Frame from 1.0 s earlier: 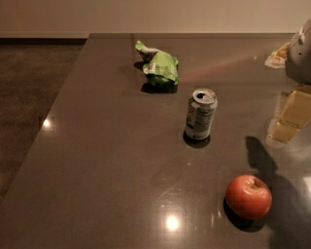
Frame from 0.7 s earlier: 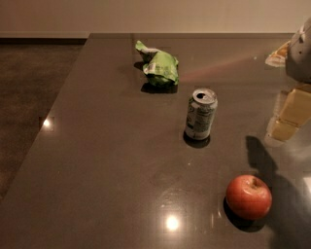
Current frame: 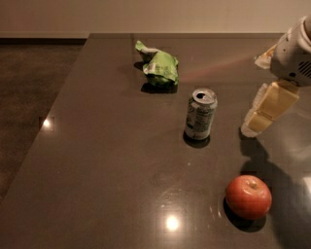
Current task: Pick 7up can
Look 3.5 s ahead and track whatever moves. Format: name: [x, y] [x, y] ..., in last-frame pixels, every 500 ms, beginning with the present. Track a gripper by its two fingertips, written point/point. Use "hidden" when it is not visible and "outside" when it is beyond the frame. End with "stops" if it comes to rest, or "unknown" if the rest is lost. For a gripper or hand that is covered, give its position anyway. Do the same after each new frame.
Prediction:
7up can: [201, 115] [201, 115] [201, 115] [199, 115] [198, 116] [202, 106] [205, 95] [207, 88]
robot gripper: [247, 133]/[257, 63] [226, 135]/[239, 70] [206, 137]/[222, 77] [198, 129]/[212, 85] [190, 122]/[201, 93] [194, 110]/[204, 82] [199, 99]/[208, 70] [201, 91]/[210, 62]

